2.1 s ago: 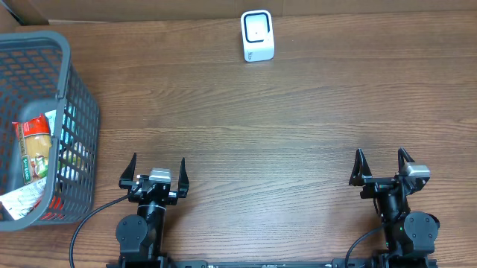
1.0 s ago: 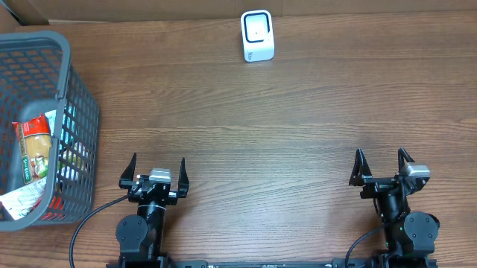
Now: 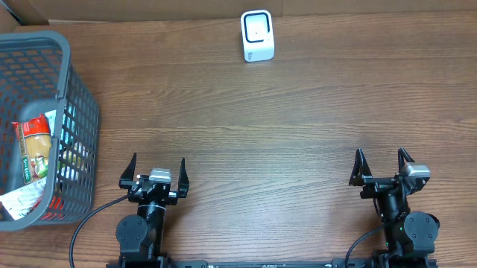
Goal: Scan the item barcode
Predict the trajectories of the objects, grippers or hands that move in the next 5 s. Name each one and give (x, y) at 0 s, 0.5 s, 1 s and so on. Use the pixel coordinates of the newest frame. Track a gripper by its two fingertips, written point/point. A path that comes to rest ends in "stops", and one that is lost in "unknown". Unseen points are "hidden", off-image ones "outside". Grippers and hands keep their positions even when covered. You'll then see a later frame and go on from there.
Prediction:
white tube with gold cap: (24, 199) (24, 199) (24, 199) hidden hidden (24, 199) hidden hidden hidden hidden (186, 105)
robot's left gripper: (139, 155)/(180, 161) (137, 155)/(178, 158) (115, 109)/(165, 113) (103, 54)/(158, 59) (70, 70)/(121, 56) outside (40, 190)/(47, 165) (68, 192)/(68, 189) (26, 166)/(27, 164) (53, 56)/(55, 54) (194, 119)/(196, 118)
robot's right gripper: (359, 150)/(398, 149) (358, 152)/(397, 151) (376, 123)/(422, 122) (376, 95)/(422, 98) (351, 93)/(390, 96) (348, 98)/(386, 101) stops

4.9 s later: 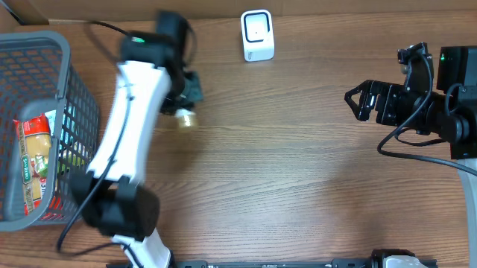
white tube with gold cap: (183, 98) (198, 132) stops
green snack pouch: (58, 161) (58, 161) (58, 161) (58, 161) (58, 161) (58, 161) (65, 164) (51, 139) (92, 92) (201, 93) (230, 128)
robot's left gripper: (186, 108)/(188, 107) (189, 147)/(207, 145) (167, 67)/(208, 58) outside (17, 169)/(33, 129) (50, 177)/(60, 142) (60, 173)/(64, 155) (34, 144)/(35, 141) (61, 54)/(63, 52) (232, 105)/(235, 105) (224, 121)/(248, 117)

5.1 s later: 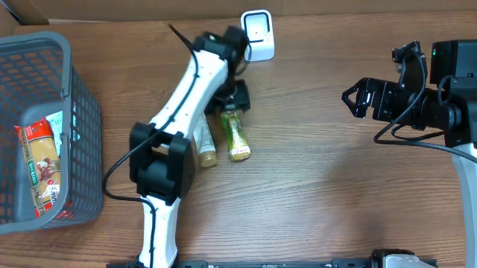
red-ended spaghetti pack: (43, 168) (43, 168) (43, 168) (43, 169) (42, 169) (40, 160) (34, 118) (28, 76) (123, 92) (242, 123) (266, 129)
robot's left gripper: (220, 119)/(243, 116) (102, 47)/(130, 29) outside/(14, 118) (29, 167)/(49, 142) (33, 181)/(60, 161) (45, 171)/(47, 170) (23, 122)/(25, 121) outside (209, 70)/(210, 69) (257, 119)/(275, 115) (158, 22)/(204, 9)

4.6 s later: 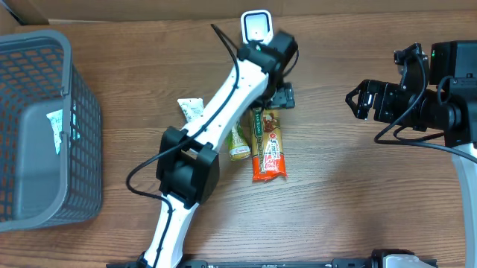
teal packet: (63, 130) (63, 130) (63, 130) (63, 130) (63, 130) (62, 129) (61, 126) (55, 113) (33, 55) (186, 89) (276, 124)
robot's left gripper: (248, 114)/(283, 108) (110, 19)/outside outside/(19, 64) (19, 143)/(44, 110) (34, 148)/(58, 119) (51, 139)/(78, 116) (56, 141)/(82, 120) (69, 133)/(70, 132) (11, 64)/(13, 63) (206, 104)/(208, 104) (277, 135)/(278, 134)

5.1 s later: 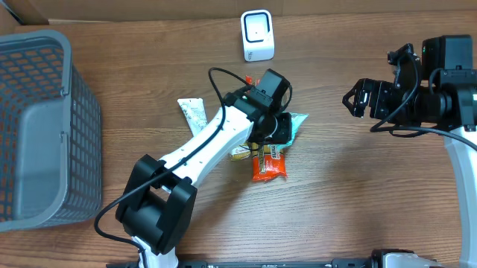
teal packet: (289, 130) (300, 146) (300, 146) (300, 146) (308, 139) (325, 127) (334, 121) (335, 121) (331, 121) (321, 135) (315, 144)
robot's left gripper: (281, 139)/(287, 138) (245, 99)/(280, 92) (210, 56)/(250, 46) (210, 56)/(250, 46) (210, 56)/(250, 46) (210, 56)/(250, 46) (210, 56)/(250, 46) (199, 65)/(241, 63) (147, 77)/(193, 82) (142, 74)/(189, 79) (142, 74)/(189, 79)
robot's right gripper: (344, 101)/(381, 108) (340, 101)/(376, 109) (313, 134)/(336, 138) (299, 153)/(319, 157) (309, 161)/(309, 161) (341, 133)/(345, 132) (329, 93)/(343, 91) (354, 107)/(359, 109) (352, 111)/(357, 112) (310, 128)/(316, 127) (328, 114)/(355, 111)

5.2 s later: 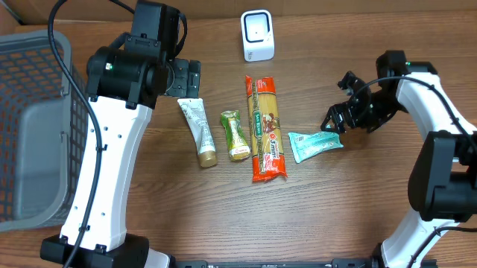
teal packet: (315, 144) (315, 144) (314, 133) (313, 121) (305, 109) (301, 92) (309, 67) hidden hidden (277, 5) (274, 7)
robot's right gripper: (322, 129)/(346, 124) (313, 140)/(330, 134) (316, 143)/(317, 143) (321, 139)/(322, 140) (317, 112)/(318, 112) (314, 109)/(315, 109) (338, 39)/(339, 39) (310, 20)/(311, 20) (298, 5)/(298, 5) (283, 6)/(283, 5) (275, 7)/(275, 7)

